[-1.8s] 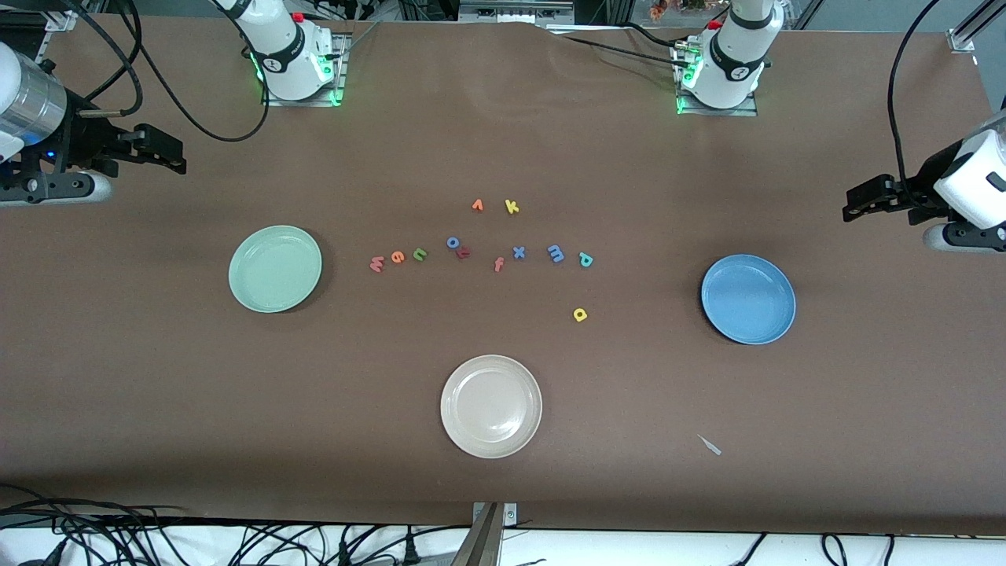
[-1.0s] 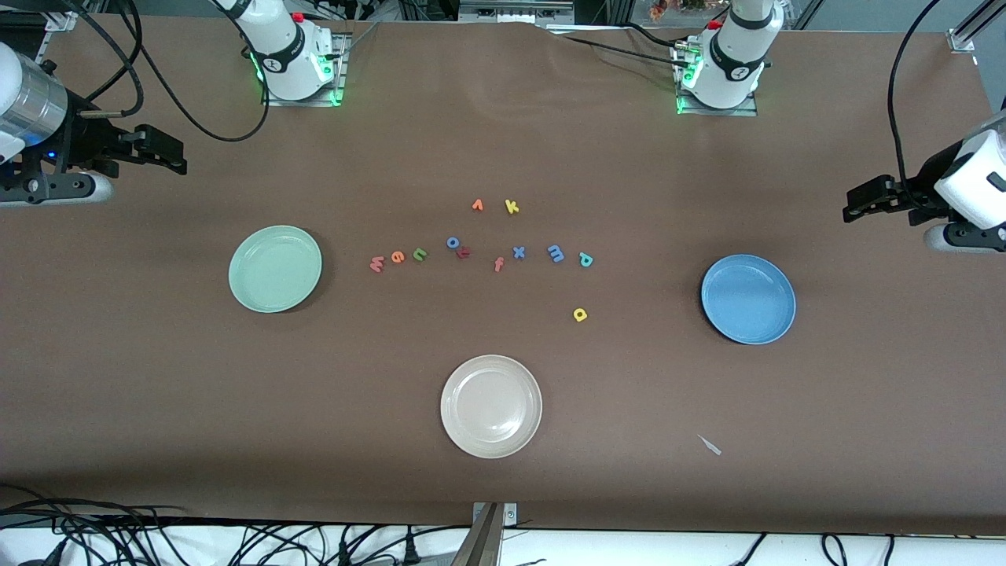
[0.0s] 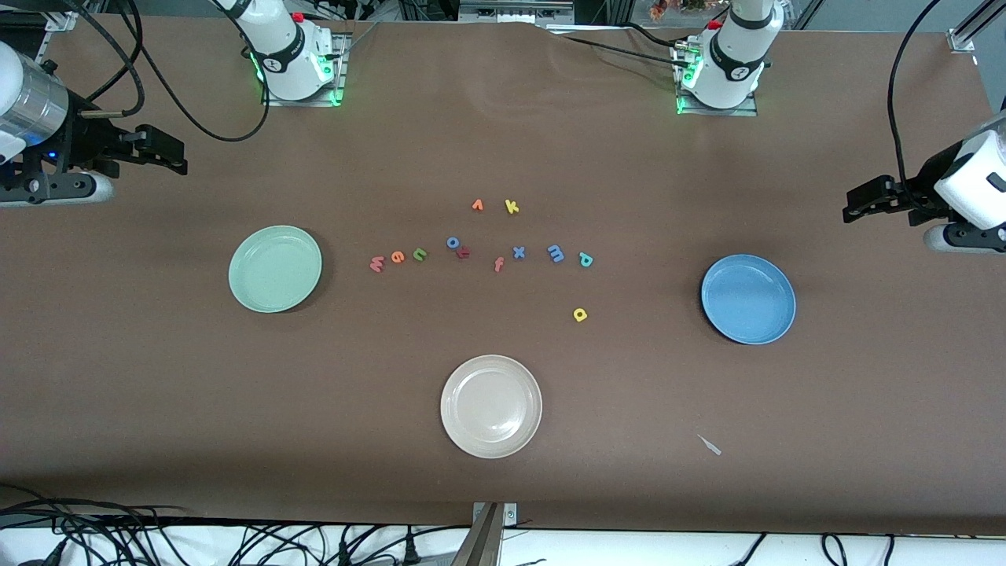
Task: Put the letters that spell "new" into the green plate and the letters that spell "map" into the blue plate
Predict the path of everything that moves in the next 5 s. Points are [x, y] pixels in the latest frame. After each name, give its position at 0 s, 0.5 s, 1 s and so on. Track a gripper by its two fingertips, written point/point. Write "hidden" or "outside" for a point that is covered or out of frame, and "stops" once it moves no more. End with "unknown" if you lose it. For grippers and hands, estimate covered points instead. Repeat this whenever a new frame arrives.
robot's left gripper: [846, 216]/[907, 219] [846, 216]/[907, 219] [846, 216]/[907, 219] [846, 216]/[907, 219] [799, 225]/[856, 228] [627, 229]/[678, 221] [561, 233]/[602, 219] [539, 259]/[573, 241] [537, 265]/[566, 248] [541, 259]/[554, 252] [547, 260]/[557, 254]
robot's right gripper: [121, 172]/[183, 169] [121, 172]/[183, 169] [128, 172]/[190, 167] [154, 187]/[214, 181] [232, 216]/[286, 213] [283, 231]/[330, 235] [323, 248]/[365, 255] [349, 263]/[389, 270] stops

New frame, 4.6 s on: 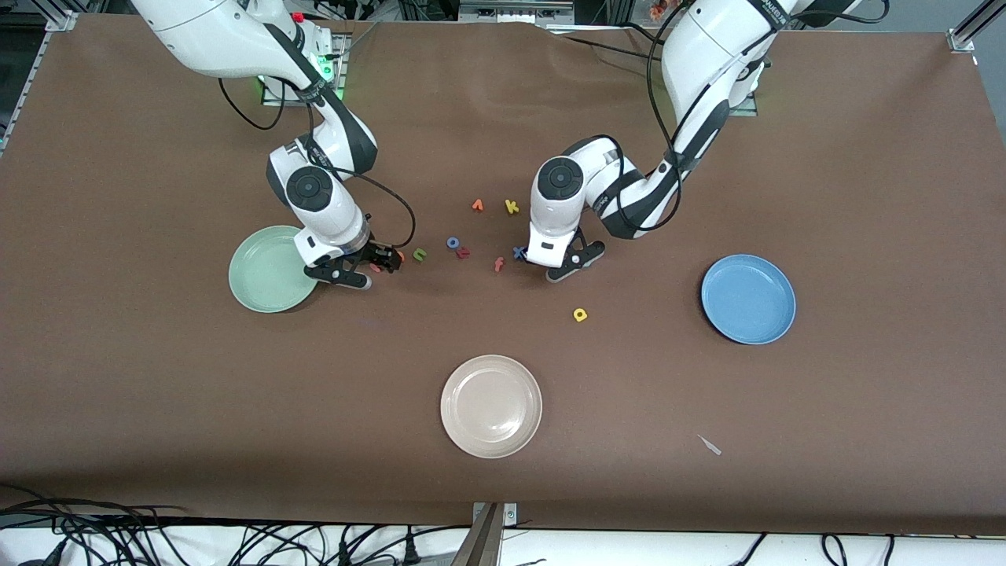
pink letter w: [377, 263] [375, 263] [372, 264] [365, 266] hidden hidden hidden hidden [280, 266] stops
robot's left gripper: [543, 259]/[553, 253] [554, 261]/[564, 255] [612, 264]/[624, 262] [698, 280]/[710, 282] [730, 284]/[742, 288] [724, 272]/[745, 279] [682, 261]/[724, 273] [598, 257]/[639, 264] [567, 251]/[604, 256] [574, 254]/[598, 257] [580, 257]/[594, 258]
robot's right gripper: [354, 262]/[390, 270] [357, 262]/[386, 268] [365, 265]/[379, 268] [359, 267]/[370, 269] [291, 273]/[303, 274] [265, 269]/[277, 269] [264, 264]/[286, 264] [302, 262]/[325, 263] [352, 253]/[375, 260] [383, 247]/[409, 257] [383, 248]/[409, 258]

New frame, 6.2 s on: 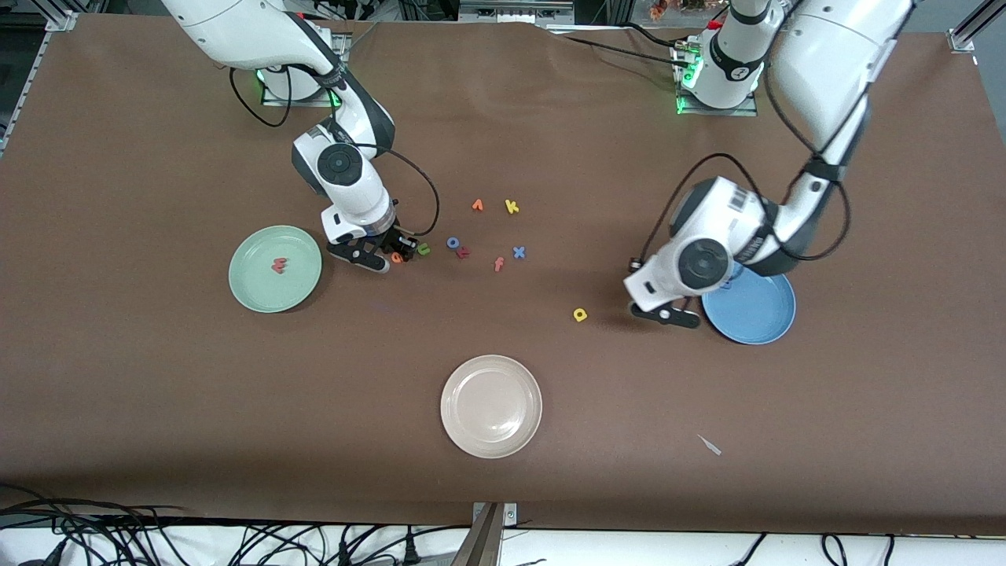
orange letter e: [396, 256] [380, 260] [352, 263] [292, 265] [298, 267] stops
robot's left gripper: [651, 272]/[664, 274] [733, 284]/[745, 289] [720, 288]/[750, 302] [637, 303]/[679, 304] [565, 304]/[602, 290] [561, 316]/[596, 298] [563, 319]/[595, 300] [564, 318]/[593, 300] [567, 320]/[593, 304] [571, 318]/[583, 310] [583, 318]/[594, 312]
robot's right gripper: [387, 252]/[406, 259] [390, 255]/[401, 259] [346, 262]/[359, 265] [270, 259]/[285, 261] [273, 254]/[302, 257] [324, 249]/[354, 255] [381, 243]/[407, 256] [406, 245]/[430, 261] [410, 243]/[433, 258] [419, 244]/[436, 255] [424, 247]/[433, 254]

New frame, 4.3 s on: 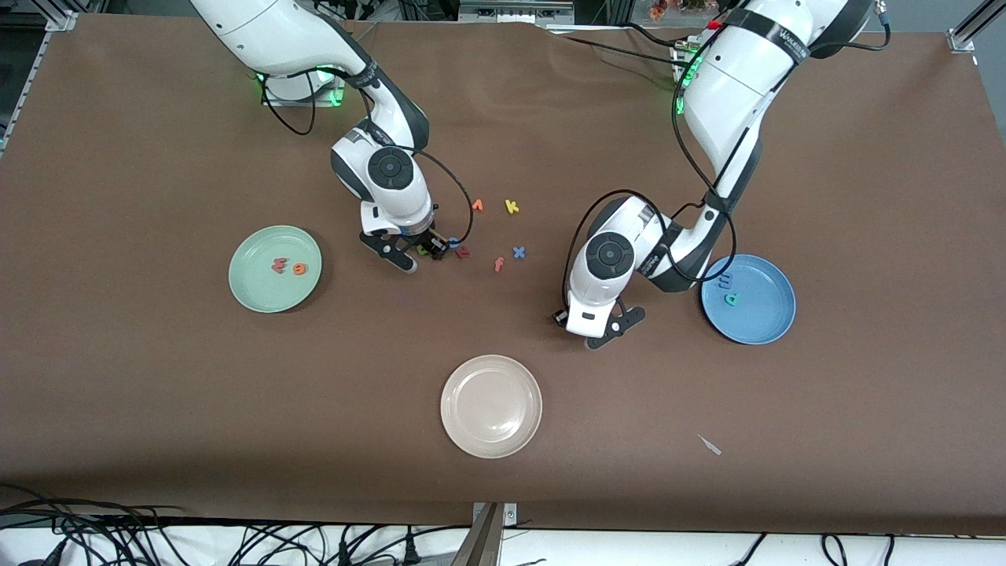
green letter n: [423, 248] [424, 252] [424, 252] hidden hidden [236, 247] [242, 252] [251, 259] [258, 264] stops
robot's left gripper: [568, 319]/[586, 308] [573, 318]/[583, 312] [626, 314]/[637, 310] [717, 302]/[730, 303] [742, 296]/[767, 303] [763, 291]/[809, 302] [781, 284]/[830, 293] [829, 210]/[890, 219] [841, 162]/[905, 172] [839, 174]/[901, 185] [844, 175]/[907, 185]
robot's right gripper: [415, 243]/[435, 257] [423, 247]/[434, 254] [424, 248]/[433, 253] [415, 248]/[424, 253] [349, 251]/[360, 255] [249, 247]/[262, 249] [225, 244]/[238, 244] [233, 249]/[250, 250] [230, 250]/[254, 251] [216, 248]/[247, 250] [188, 234]/[229, 234]

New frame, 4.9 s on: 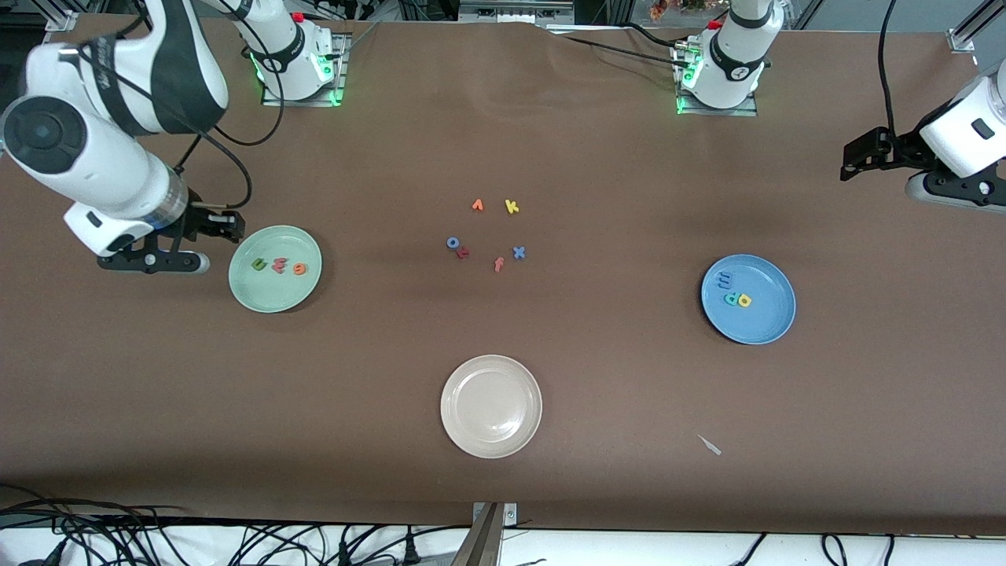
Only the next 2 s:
robot's right gripper: [197, 237]/[234, 238] [159, 229]/[215, 224] [130, 219]/[190, 212] [115, 204]/[177, 198] [103, 198]/[166, 192]

